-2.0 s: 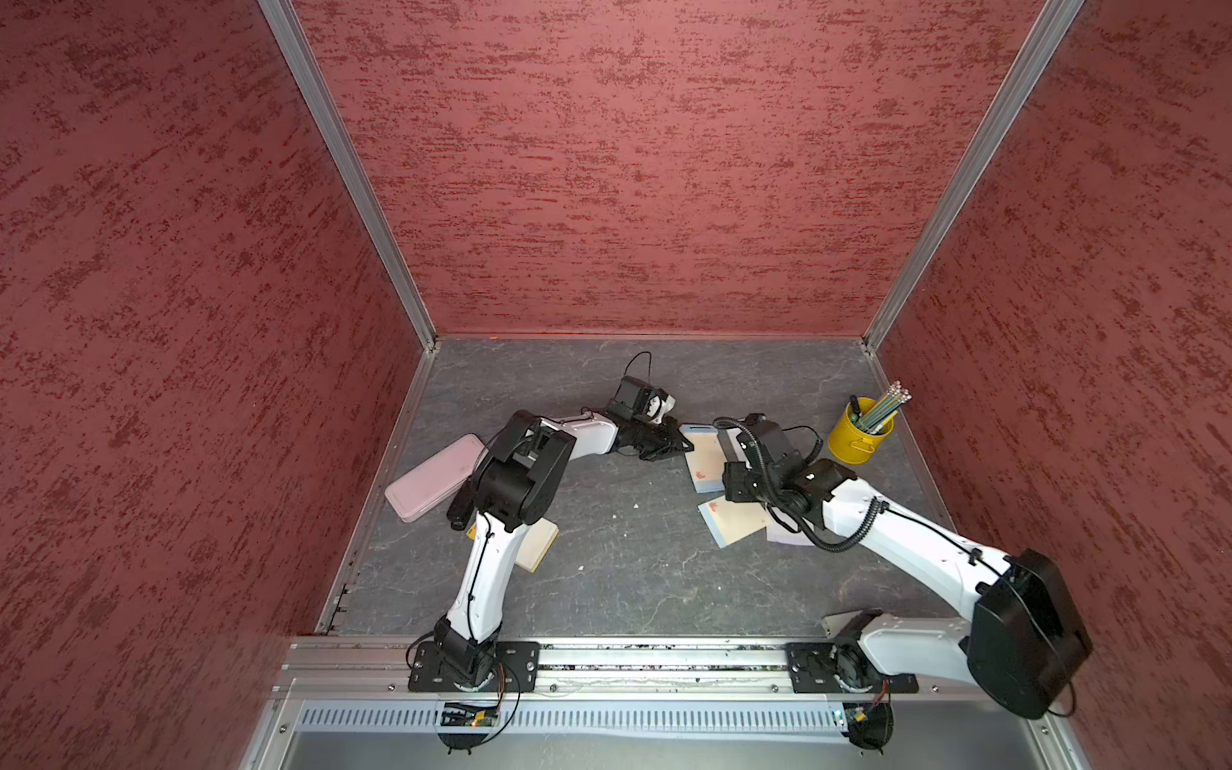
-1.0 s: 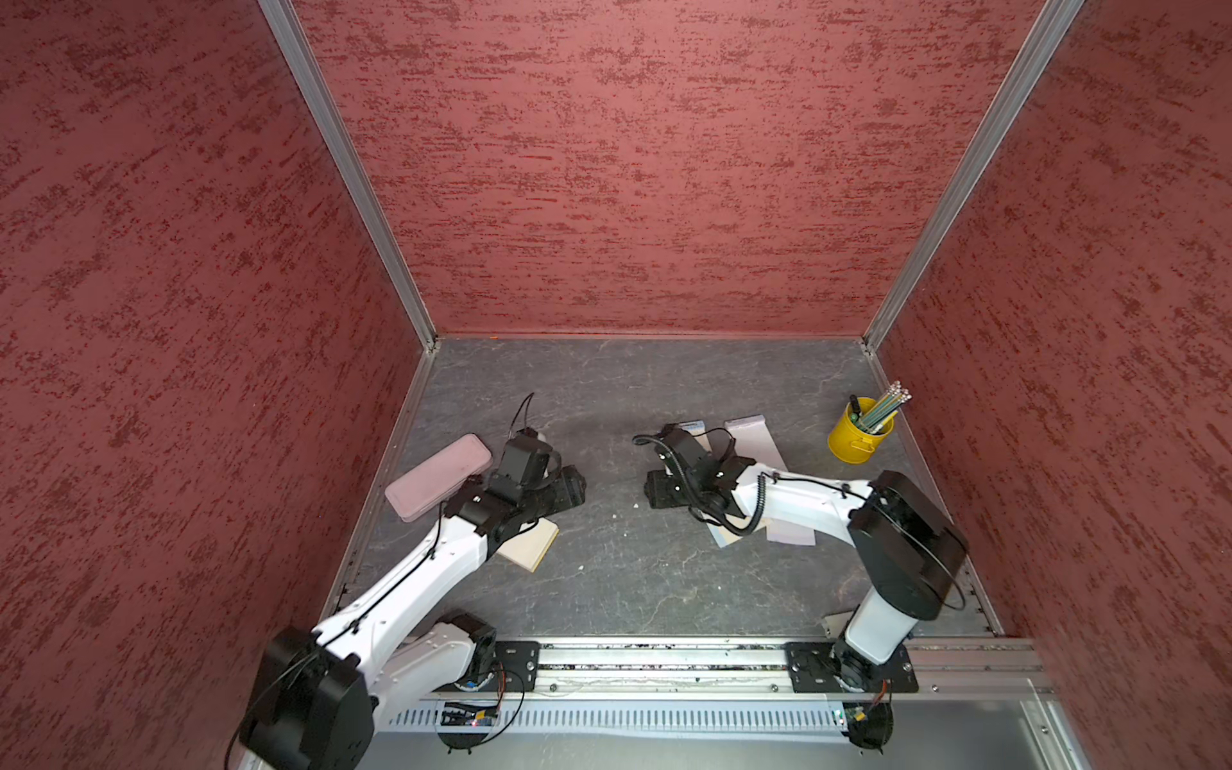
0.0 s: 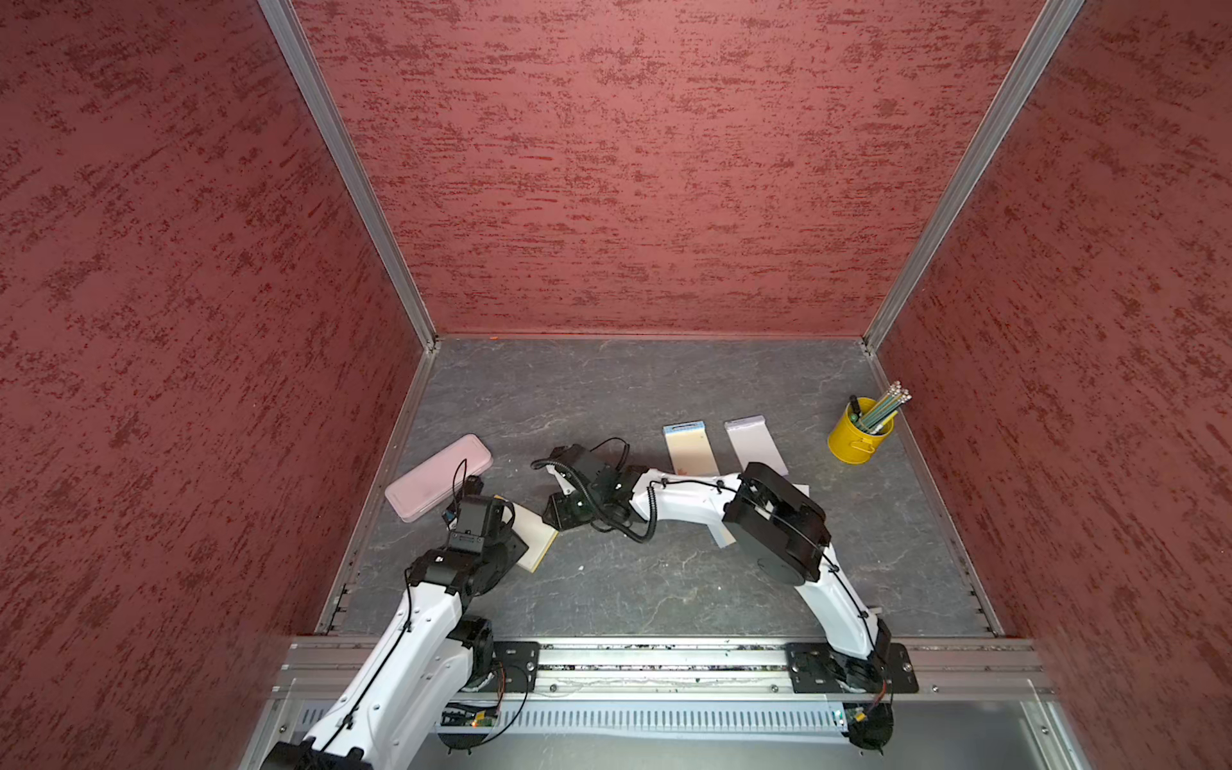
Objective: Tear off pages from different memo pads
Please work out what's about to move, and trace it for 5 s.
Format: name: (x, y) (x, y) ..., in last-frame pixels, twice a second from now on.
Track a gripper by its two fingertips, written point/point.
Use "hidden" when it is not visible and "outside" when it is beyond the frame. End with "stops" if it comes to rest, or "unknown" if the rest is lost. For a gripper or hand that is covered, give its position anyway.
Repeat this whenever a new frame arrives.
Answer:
yellow-topped memo pad: (526, 537) (559, 513) (579, 507) (599, 502) (616, 496) (616, 495) (616, 495) (616, 493) (624, 488) (636, 481) (638, 471)
plain cream memo page: (526, 537) (561, 515) (580, 509) (599, 504) (616, 499) (616, 499) (616, 497) (617, 495) (623, 487) (630, 477) (630, 466)
robot's left gripper: (502, 560)/(519, 542) (549, 534)/(567, 523) (576, 493)/(597, 483) (568, 508)/(589, 497) (597, 508)/(613, 502) (601, 509)/(616, 503) (593, 514)/(610, 507) (599, 518)/(611, 513) (587, 504)/(604, 495) (577, 471)/(595, 453) (600, 469)/(617, 454)
robot's right gripper: (544, 518)/(554, 515) (588, 513)/(590, 513) (632, 507)/(642, 507) (631, 509)/(642, 511) (635, 507)/(637, 507) (628, 498)/(640, 501) (638, 512)/(645, 513) (629, 503)/(635, 504) (637, 502)/(637, 502) (647, 471)/(647, 471) (642, 464)/(642, 464)

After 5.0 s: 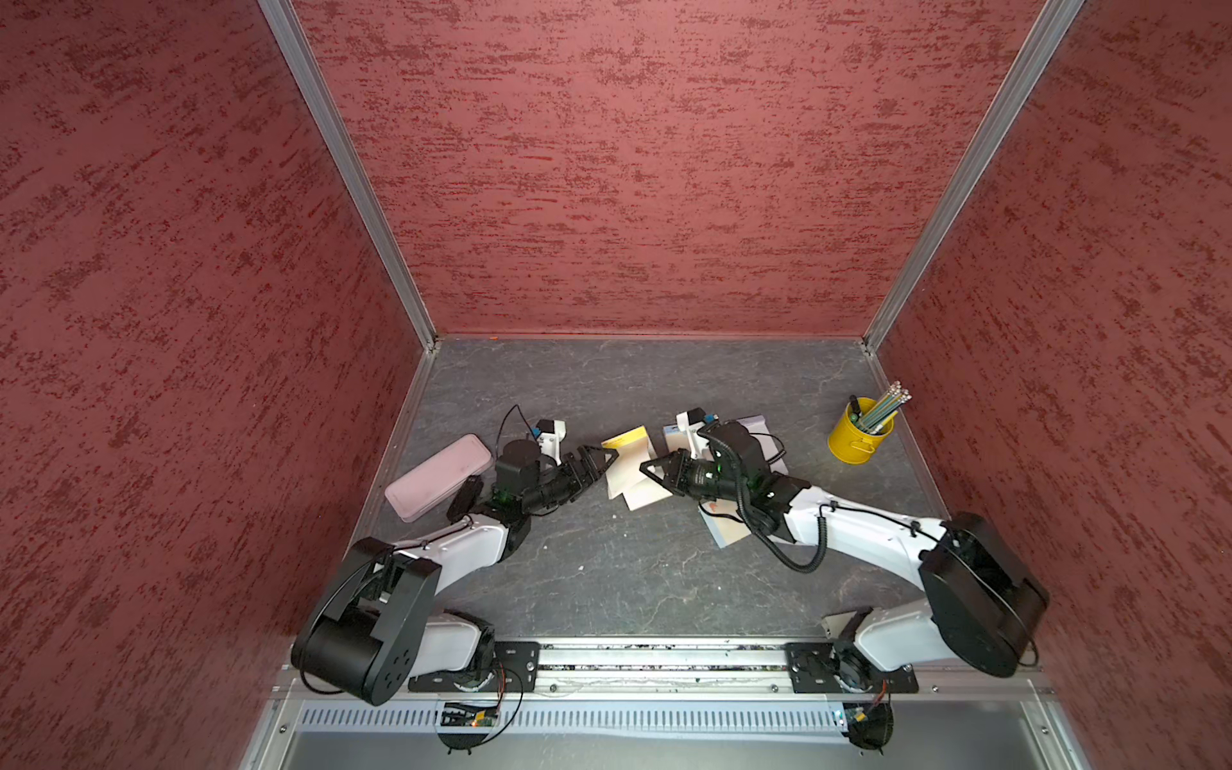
yellow-topped memo pad: (637, 470) (622, 497) (622, 493) (620, 493) (617, 493) (616, 494) (620, 483) (622, 479) (619, 481) (626, 489) (631, 499)
plain cream memo page: (629, 466) (624, 499) (624, 495) (622, 496) (619, 497) (618, 497) (617, 485) (616, 481) (618, 483) (626, 492) (631, 503)
robot's left gripper: (599, 470)/(617, 454) (605, 484)/(629, 472) (591, 510)/(618, 497) (593, 509)/(613, 498) (596, 507)/(611, 499) (592, 507)/(606, 499) (579, 479)/(597, 464) (596, 466)/(610, 453) (598, 452)/(601, 449) (606, 457)/(609, 454) (616, 466)/(619, 464)
robot's right gripper: (642, 466)/(642, 466) (650, 489)/(660, 493) (637, 467)/(660, 467) (636, 487)/(647, 486) (630, 492)/(636, 493) (626, 493)/(627, 493) (626, 478)/(627, 478) (624, 476)/(624, 476) (633, 483)/(633, 483) (649, 497)/(665, 499) (654, 510)/(680, 497)

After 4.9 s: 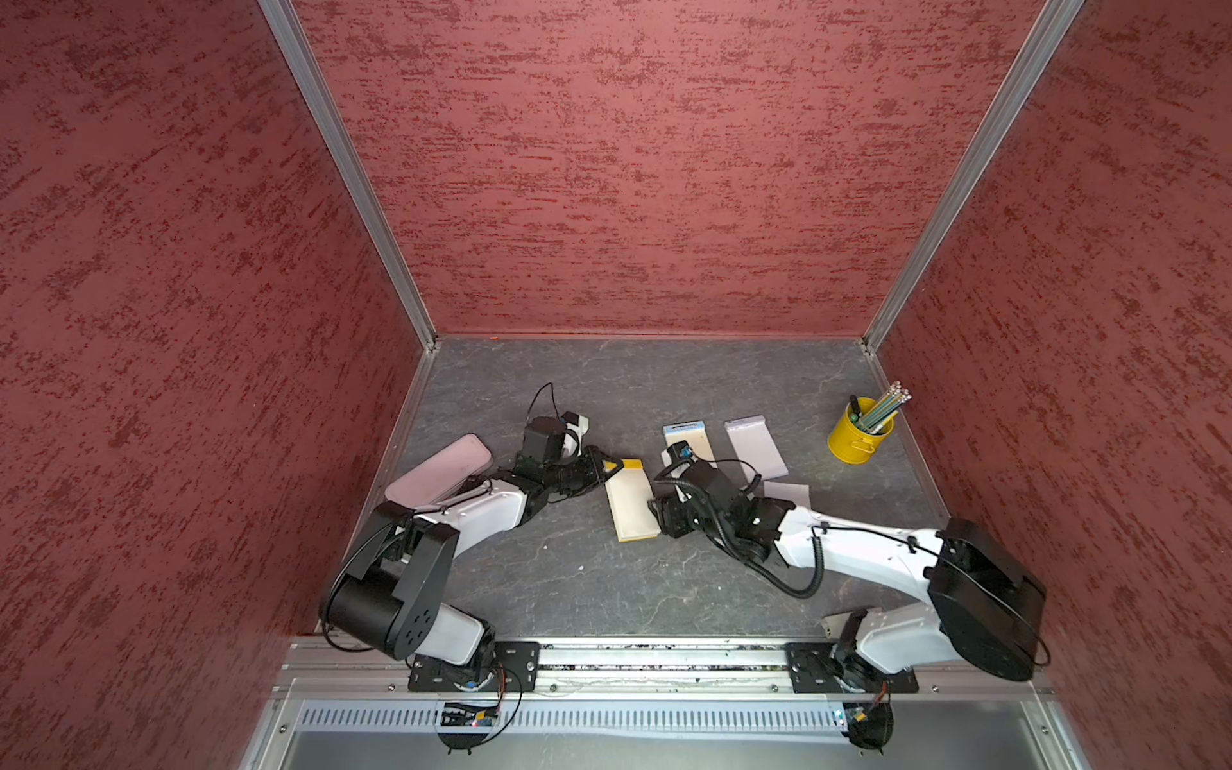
yellow-topped memo pad: (631, 499) (631, 500) (628, 502) (632, 507) (632, 505) (630, 501) (619, 492) (607, 485) (615, 485) stops
plain cream memo page: (631, 502) (631, 504) (628, 506) (632, 511) (632, 508) (630, 503) (619, 495) (607, 489) (615, 489) stops
robot's left gripper: (618, 467)/(622, 465) (620, 466)/(623, 464) (618, 469)/(622, 467) (619, 469)/(623, 467) (628, 471)/(632, 471) (631, 461)/(635, 461) (606, 450)/(610, 450) (597, 450)/(602, 450) (610, 451)/(615, 451) (616, 446)/(621, 447) (622, 463)/(627, 465)
robot's right gripper: (651, 503)/(675, 493) (635, 527)/(661, 500) (627, 533)/(648, 506) (631, 534)/(641, 520) (632, 514)/(643, 504) (634, 503)/(635, 502) (644, 503)/(659, 492) (640, 531)/(661, 509) (616, 531)/(636, 506) (621, 524)/(637, 505) (615, 509)/(643, 488)

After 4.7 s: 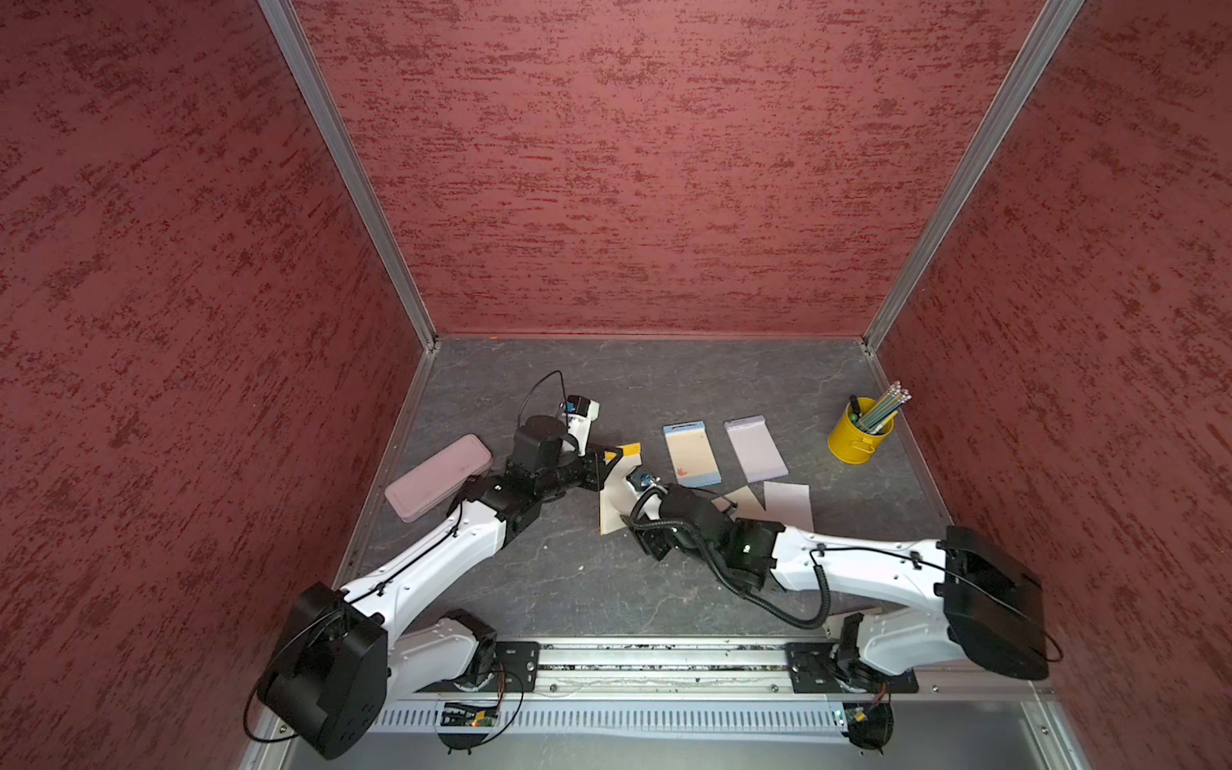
plain cream memo page: (620, 491) (625, 494) (630, 489) (630, 493) (628, 504) (633, 502) (637, 489) (636, 476) (634, 463) (635, 460) (628, 454)
robot's left gripper: (616, 452)/(621, 453) (622, 462)/(627, 463) (623, 461)/(628, 462) (619, 460)/(624, 461) (618, 472)/(623, 473) (622, 474)/(627, 475) (623, 467)/(629, 469) (587, 447)/(610, 452) (608, 469)/(638, 489) (619, 479)/(647, 502) (609, 466)/(627, 479)
robot's right gripper: (623, 517)/(645, 494) (612, 515)/(643, 493) (621, 508)/(643, 496) (634, 517)/(659, 499) (634, 520)/(654, 503) (644, 504)/(650, 499) (649, 497)/(649, 497) (651, 461)/(651, 461) (649, 455)/(649, 455) (640, 456)/(640, 456) (640, 459)/(640, 459)

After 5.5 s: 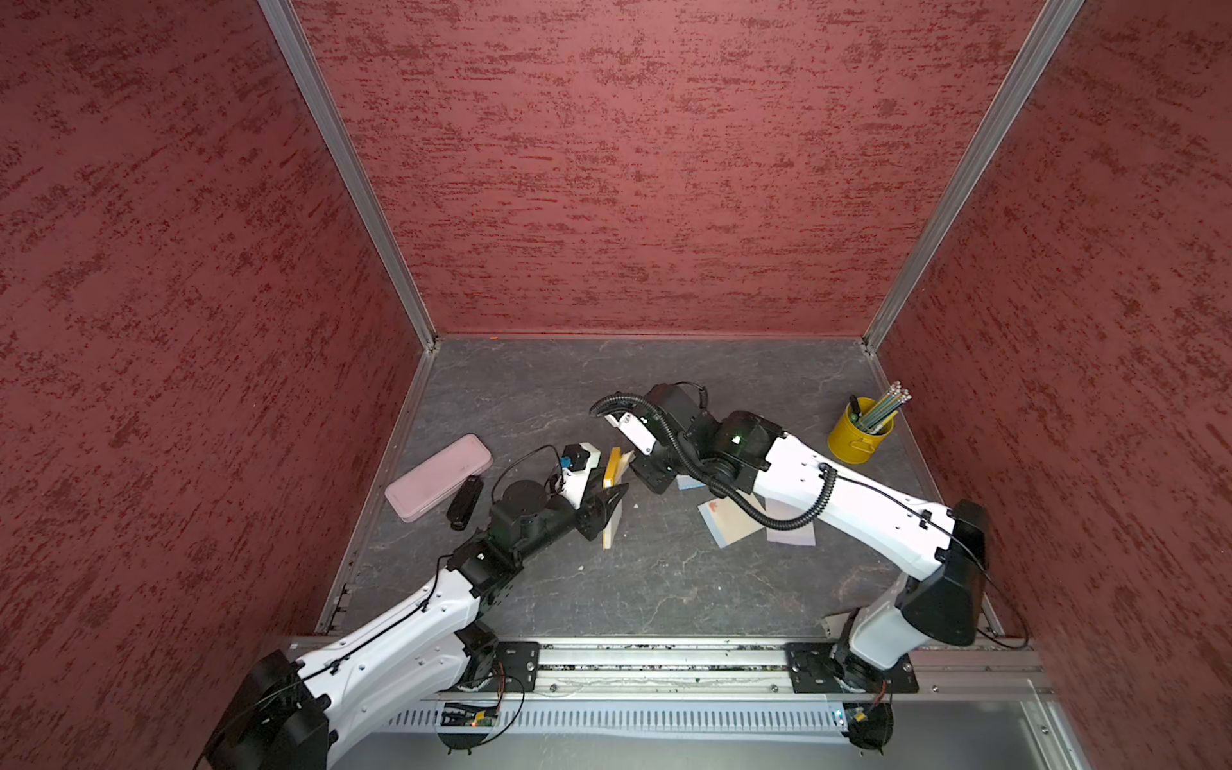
yellow-topped memo pad: (614, 497) (617, 498) (616, 497) (598, 469) (606, 456) (612, 460) (623, 458) (645, 449) (655, 452) (647, 460) (647, 460)
plain cream memo page: (629, 462) (633, 459) (641, 449) (678, 459) (685, 516) (671, 522) stops
blue-edged memo pad: (691, 454) (691, 454) (691, 454) (691, 454) (691, 454) (691, 454) (691, 454) (699, 454) (720, 454) stops
robot's left gripper: (610, 471)/(627, 486) (612, 477)/(621, 485) (613, 479)/(616, 481) (584, 461)/(588, 461) (599, 442)/(602, 440) (602, 448)/(605, 447) (615, 444)/(617, 443) (655, 437)/(658, 435) (640, 438)/(643, 436) (610, 442)/(638, 436) (530, 436)/(578, 439)
robot's right gripper: (637, 454)/(637, 454) (641, 448)/(641, 448) (657, 447)/(657, 447) (711, 449)/(711, 449) (689, 507)/(690, 506) (651, 547)/(676, 535) (670, 486)/(694, 485) (689, 483)/(713, 485) (694, 484)/(718, 487) (703, 476)/(728, 479) (778, 428)/(823, 437)

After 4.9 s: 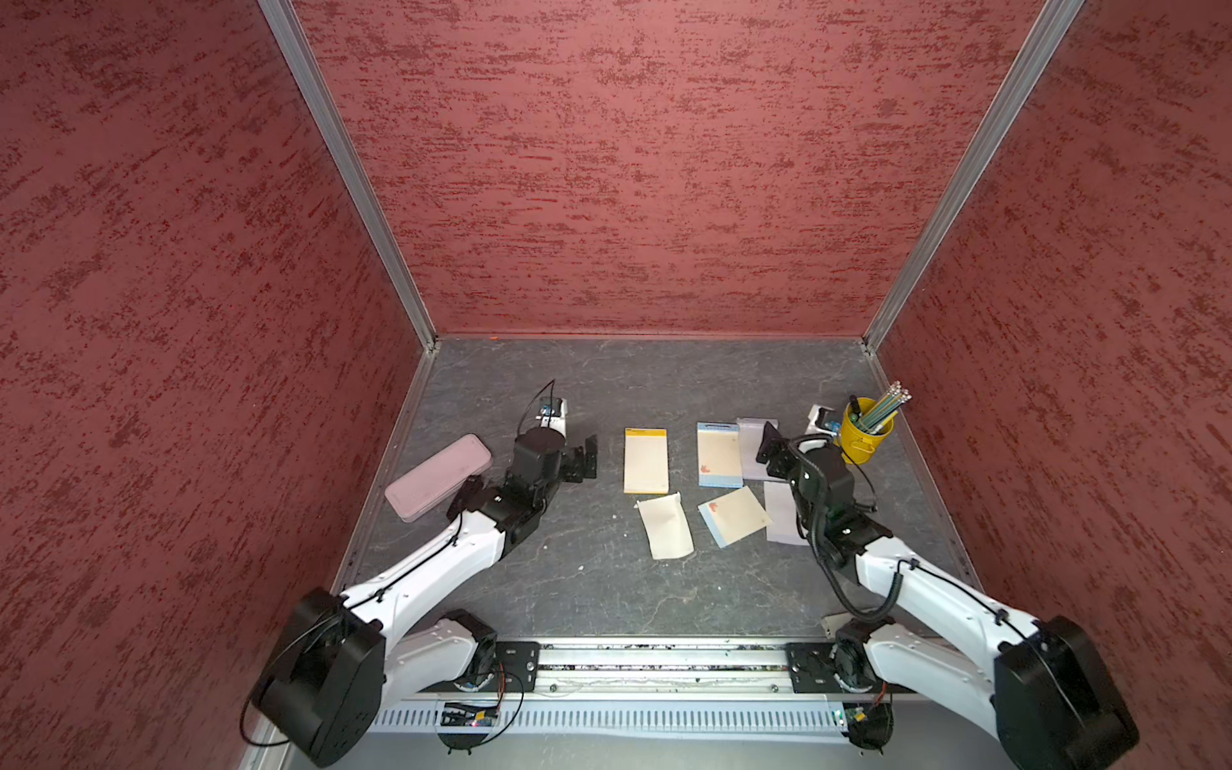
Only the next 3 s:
robot's left gripper: (546, 434)/(594, 438) (456, 451)/(505, 439) (462, 443)/(508, 434) (476, 433)/(520, 428) stops
robot's right gripper: (767, 425)/(810, 434) (821, 422)/(870, 438) (819, 428)/(867, 442) stops

